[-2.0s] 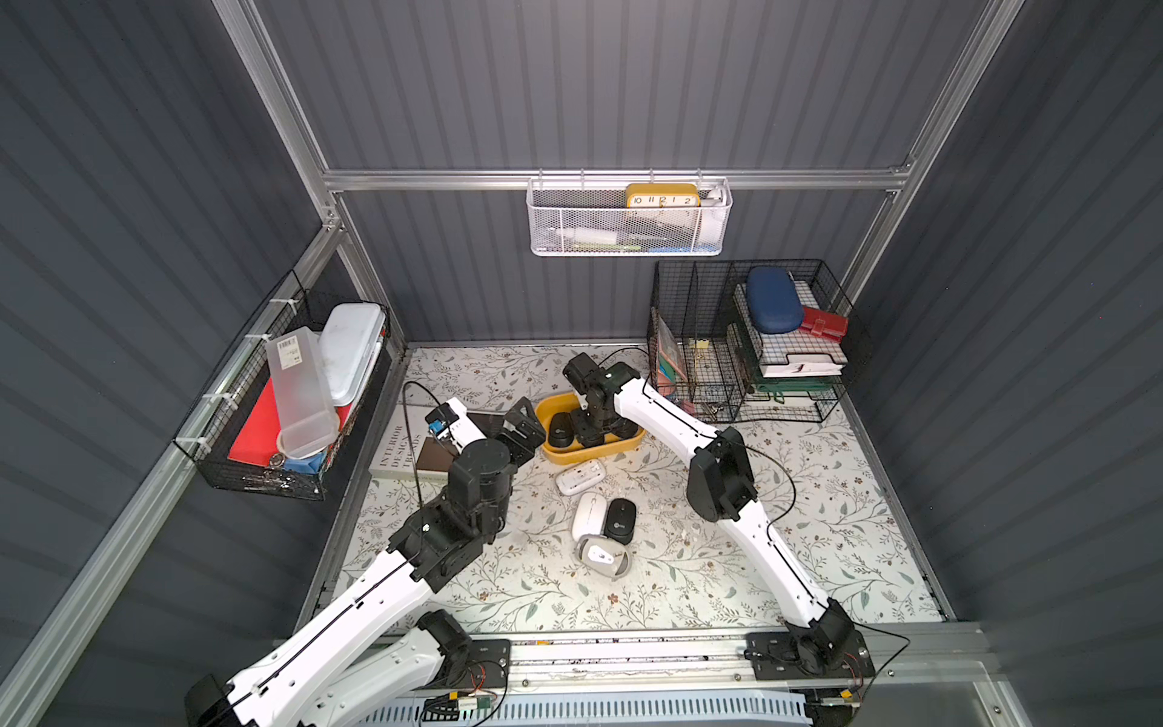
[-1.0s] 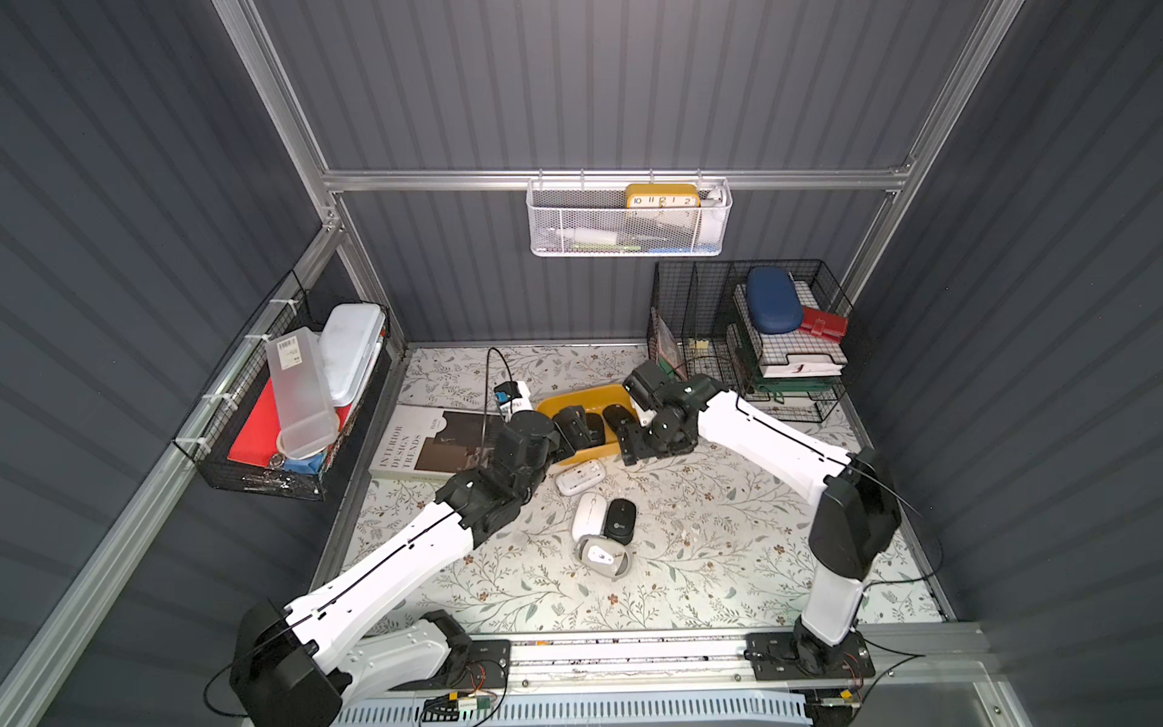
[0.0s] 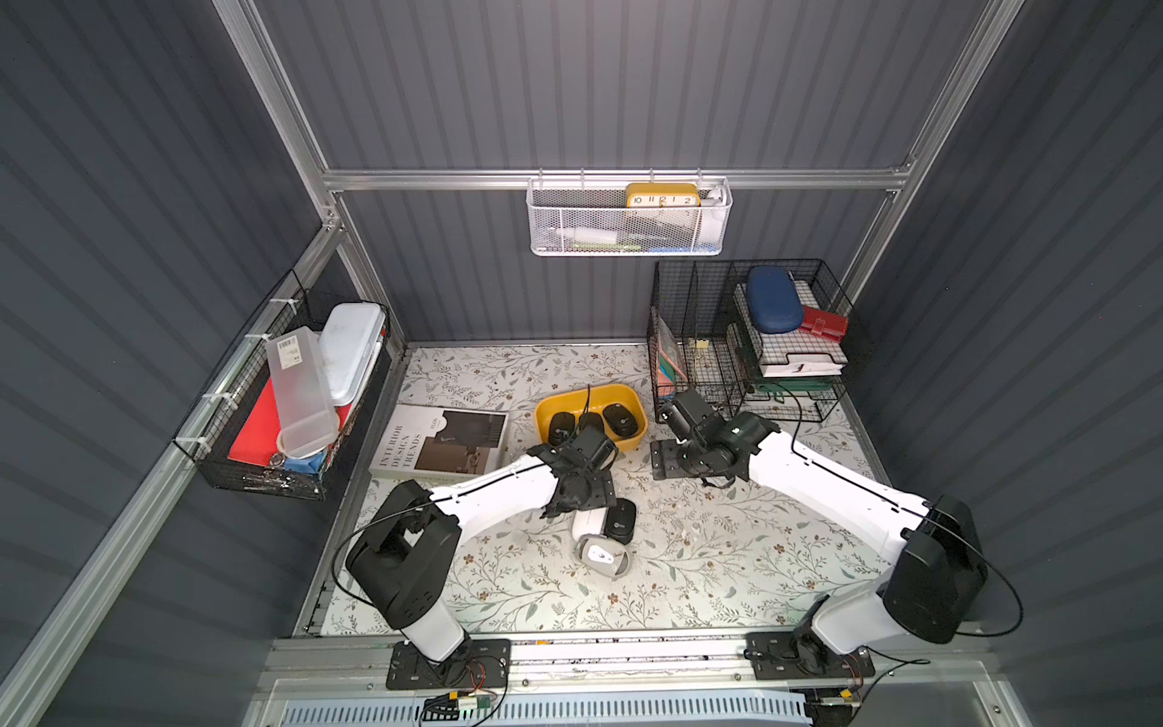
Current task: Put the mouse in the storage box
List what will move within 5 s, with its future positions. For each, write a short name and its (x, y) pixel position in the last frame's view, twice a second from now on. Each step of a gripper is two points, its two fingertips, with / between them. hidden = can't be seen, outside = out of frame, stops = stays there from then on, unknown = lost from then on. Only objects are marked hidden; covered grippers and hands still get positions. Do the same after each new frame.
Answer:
white rounded mouse: (589, 518) (589, 519) (590, 520) (594, 521) (595, 514) (597, 495) (592, 446) (595, 418) (603, 419) stops
robot's left gripper: (566, 501)/(606, 494) (569, 513)/(606, 509) (572, 515)/(607, 513) (579, 509)/(606, 507) (580, 505)/(606, 504) (585, 480)/(611, 477) (580, 428)/(605, 424) (582, 400)/(606, 396) (589, 408)/(612, 406) (598, 407)/(627, 407) (592, 401)/(628, 398)
robot's right gripper: (654, 463)/(694, 459) (654, 463)/(693, 459) (654, 464)/(692, 460) (654, 465)/(692, 461) (654, 465)/(692, 461) (654, 465)/(693, 461) (658, 467)/(697, 464) (666, 471)/(704, 468) (670, 475)/(709, 472) (671, 478)/(710, 475) (663, 485)/(702, 482)

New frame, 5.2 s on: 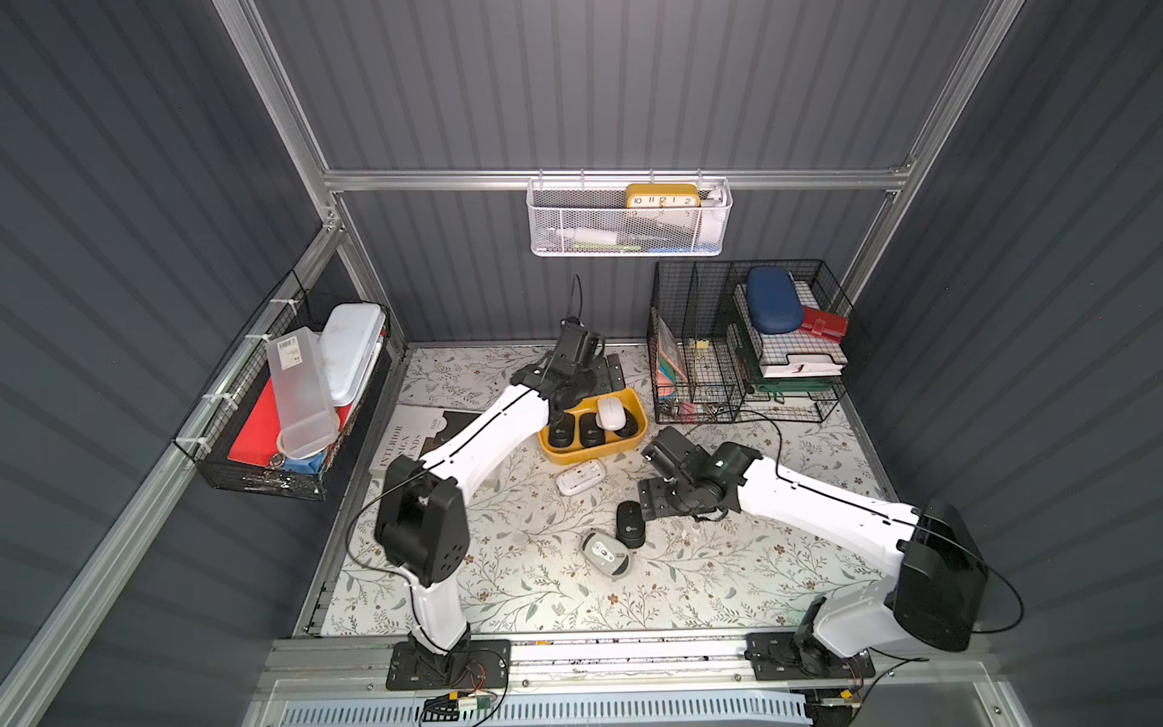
black mouse: (631, 523) (631, 523) (631, 523) (631, 523) (630, 523) (628, 507) (613, 461) (592, 426) (585, 423) stops
robot's left gripper: (576, 378)/(618, 370) (522, 380)/(564, 362) (510, 393)/(551, 374) (505, 395)/(546, 375) (504, 395)/(545, 375) (504, 395)/(545, 375) (480, 393)/(520, 370) (470, 400)/(511, 377) (479, 402)/(520, 379) stops
robot's right gripper: (643, 504)/(682, 498) (616, 523)/(654, 515) (615, 528)/(652, 522) (613, 533)/(645, 527) (612, 534)/(642, 529) (616, 531)/(643, 526) (602, 458)/(631, 452) (579, 426)/(606, 421) (573, 431)/(598, 425) (566, 431)/(590, 425) (562, 428)/(595, 419)

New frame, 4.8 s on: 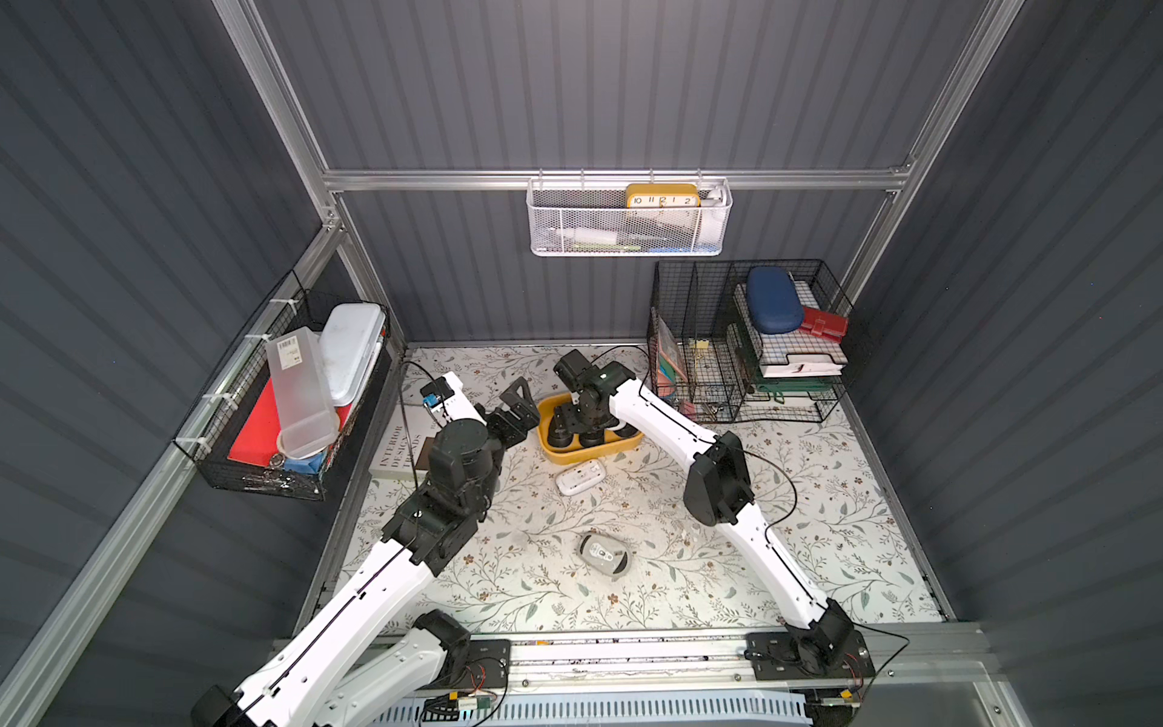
silver-gray mouse: (605, 554) (605, 554) (605, 554) (605, 554) (605, 554) (603, 554) (603, 553) (614, 486) (581, 442) (563, 436) hidden
robot's left gripper: (480, 402)/(521, 379) (509, 413)/(548, 390) (570, 516)/(608, 499) (577, 557)/(609, 535) (563, 561)/(589, 532) (560, 548)/(580, 515) (552, 552)/(570, 516) (544, 525)/(565, 487) (470, 471)/(485, 429) (450, 463)/(472, 423) (438, 466)/(459, 427)
robot's right gripper: (562, 431)/(594, 423) (576, 417)/(612, 409) (619, 507)/(657, 499) (610, 550)/(646, 542) (590, 555)/(623, 548) (588, 564)/(615, 559) (597, 560)/(614, 556) (613, 489)/(630, 481) (585, 438)/(600, 426) (564, 427)/(576, 413) (559, 434)/(568, 420)

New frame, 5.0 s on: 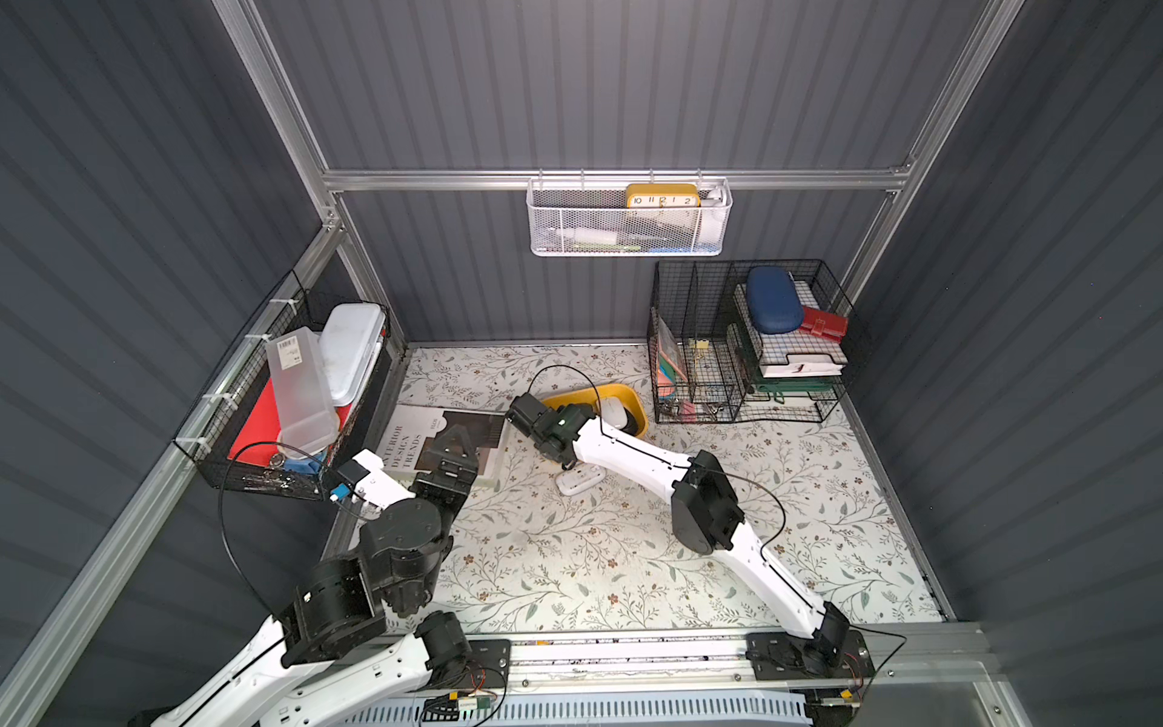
robot's left gripper: (438, 466)/(459, 427) (440, 465)/(461, 426) (439, 467)/(460, 427) (451, 463)/(477, 425) (516, 454)/(553, 425) (537, 482)/(566, 459) (544, 481)/(564, 464) (551, 482)/(567, 470) (559, 476)/(569, 469) stops
robot's right gripper: (559, 434)/(568, 420) (563, 428)/(572, 412) (553, 439)/(569, 414) (560, 427)/(589, 404) (610, 470)/(643, 473) (592, 471)/(616, 483) (593, 469)/(614, 480) (586, 465)/(605, 475) (581, 468)/(598, 477) (574, 468)/(587, 476) (572, 467)/(585, 475)

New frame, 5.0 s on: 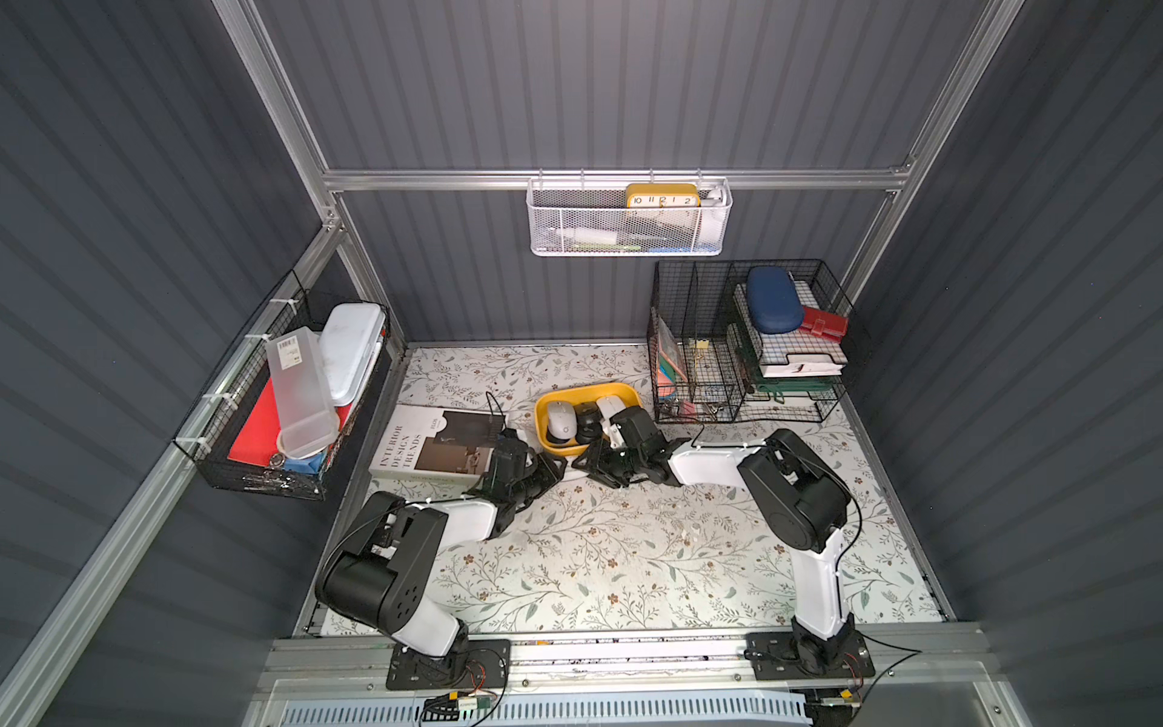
flat white mouse: (571, 471) (567, 467) (565, 463) (567, 405) (591, 391) hidden hidden hidden (609, 416) stops
robot's left gripper: (557, 469)/(567, 461) (555, 465)/(562, 459) (555, 458)/(562, 453) (552, 404)/(559, 402) (582, 378)/(592, 377) (603, 394)/(614, 395) (602, 397)/(611, 400) (609, 403)/(625, 409) (619, 397)/(643, 407) (567, 363)/(616, 359) (470, 370)/(513, 345)
robot's right gripper: (572, 467)/(585, 475) (569, 465)/(582, 473) (571, 458)/(588, 467) (626, 444)/(647, 454) (664, 437)/(690, 447) (694, 437)/(725, 447) (700, 437)/(732, 448) (698, 443)/(731, 453) (697, 443)/(729, 453) (711, 426)/(749, 433) (742, 414)/(791, 426)

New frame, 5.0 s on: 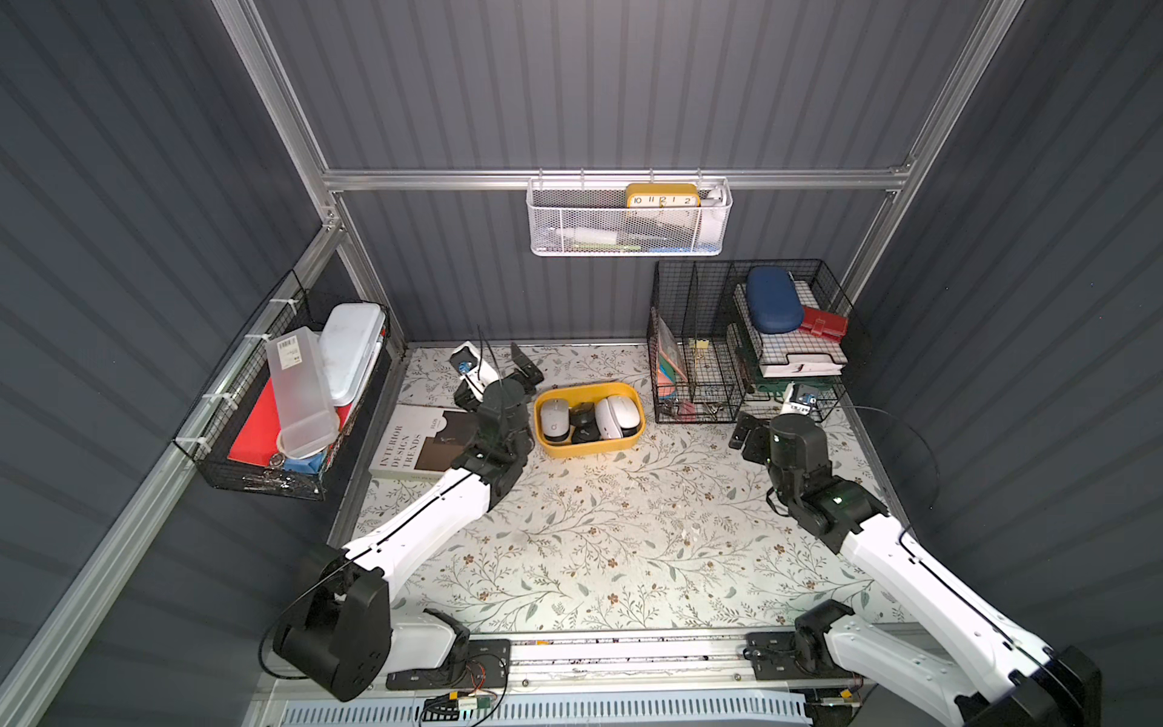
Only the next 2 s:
robot's left gripper: (470, 370)/(513, 345) (385, 408)/(426, 379) (397, 409)/(445, 390) (410, 402)/(456, 391) (398, 391)/(445, 379)
robot's right gripper: (742, 414)/(791, 426) (760, 424)/(809, 434) (759, 441)/(806, 448) (748, 434)/(792, 438) (750, 432)/(793, 437)

